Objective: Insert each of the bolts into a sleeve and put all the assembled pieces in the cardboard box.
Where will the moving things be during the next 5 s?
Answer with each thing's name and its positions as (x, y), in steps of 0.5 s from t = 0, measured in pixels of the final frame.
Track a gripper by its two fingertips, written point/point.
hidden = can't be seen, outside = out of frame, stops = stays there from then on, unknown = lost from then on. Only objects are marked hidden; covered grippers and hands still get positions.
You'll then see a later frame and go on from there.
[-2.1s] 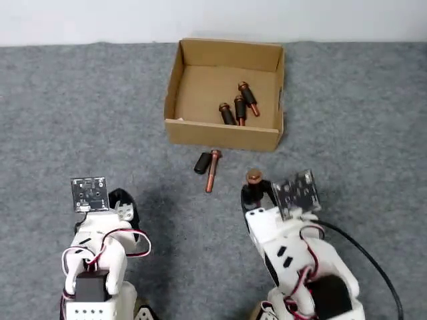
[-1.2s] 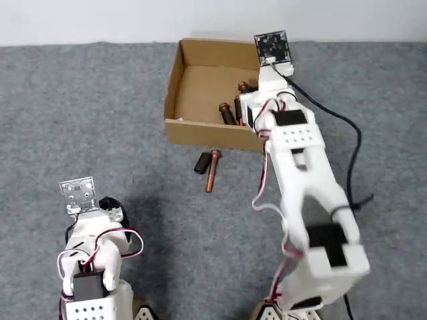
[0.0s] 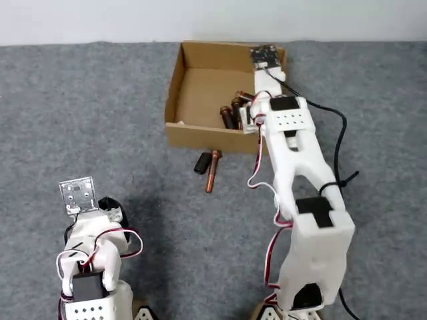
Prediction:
left gripper: (104, 199)/(110, 199) (104, 199)/(110, 199) (102, 199)/(108, 199) (99, 200)/(105, 200) (99, 200)/(105, 200) (99, 200)/(105, 200) (99, 200)/(105, 200) (99, 200)/(105, 200) (99, 200)/(105, 200) (99, 200)/(105, 200) (114, 184)/(120, 184)
right gripper: (252, 123)/(267, 120) (225, 142)/(241, 137) (199, 164)/(215, 158) (186, 161)/(204, 156) (188, 164)/(207, 160) (190, 166)/(208, 163) (197, 166)/(212, 163) (218, 163)/(232, 163) (246, 161)/(259, 163) (274, 158)/(287, 163) (285, 173)/(300, 179)

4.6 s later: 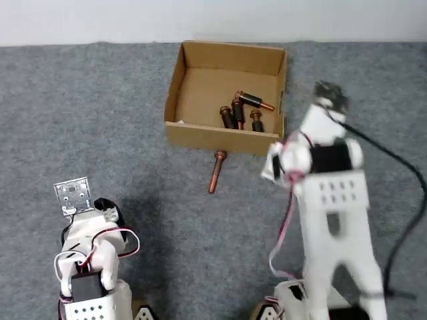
black sleeve: hidden hidden hidden (308, 207) (308, 207) (308, 207) (308, 207) (308, 207) (308, 207) (283, 209) (251, 209)
copper bolt: (216, 171) (216, 171) (216, 171) (216, 171) (216, 171) (216, 171) (213, 168) (228, 151) (228, 144) (208, 160) (191, 176)
left gripper: (99, 200)/(105, 200) (118, 181)/(124, 181) (136, 161)/(143, 161) (157, 151)/(166, 151) (184, 154)/(197, 156) (211, 157)/(228, 161) (209, 158)/(220, 161) (227, 140)/(235, 143) (229, 131)/(239, 134) (207, 148)/(218, 151) (185, 166)/(197, 168)
right gripper: (280, 158)/(293, 163) (286, 177)/(302, 183) (293, 196)/(310, 202) (298, 208)/(316, 213) (298, 208)/(316, 213) (298, 208)/(316, 213) (298, 208)/(316, 213) (298, 208)/(316, 213) (298, 208)/(316, 213) (274, 212)/(291, 213) (242, 215)/(259, 211)

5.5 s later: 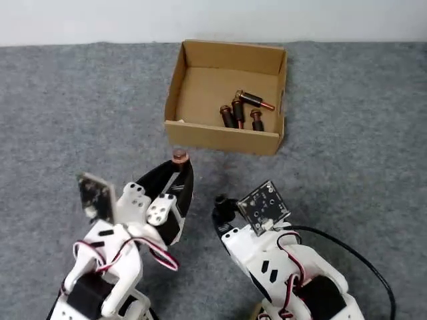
black sleeve: (223, 205) (213, 209) (209, 209) (209, 210) (227, 199) (255, 179) (260, 115) hidden hidden hidden hidden
copper bolt: (182, 173) (190, 179) (194, 186) (203, 203) (225, 198) (255, 177) (260, 112) (255, 94) hidden hidden hidden
left gripper: (174, 162)/(187, 163) (179, 168)/(193, 168) (183, 179)/(197, 179) (189, 193)/(207, 198) (173, 191)/(188, 197) (139, 178)/(146, 179) (126, 184)/(132, 184) (124, 187)/(130, 187) stops
right gripper: (216, 213)/(232, 203) (205, 213)/(218, 202) (201, 212)/(213, 199) (202, 213)/(215, 199) (218, 200)/(233, 189) (244, 175)/(262, 171) (251, 116)/(268, 113) (250, 99)/(264, 97) (257, 119)/(269, 117) (257, 124)/(274, 120) (269, 126)/(286, 125)

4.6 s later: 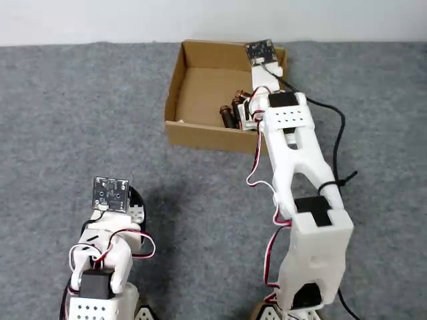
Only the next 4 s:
left gripper: (124, 187)/(130, 187) (124, 187)/(130, 187) (124, 187)/(130, 187) (124, 187)/(130, 187) (124, 187)/(130, 187) (124, 187)/(130, 187) (123, 190)/(129, 190) (119, 197)/(125, 197) (115, 203)/(121, 203)
right gripper: (257, 123)/(274, 120) (272, 127)/(289, 126) (293, 147)/(309, 149) (305, 181)/(319, 183) (295, 198)/(307, 198) (290, 215)/(299, 214) (288, 226)/(296, 225) (288, 229)/(295, 229) (287, 231)/(294, 232)

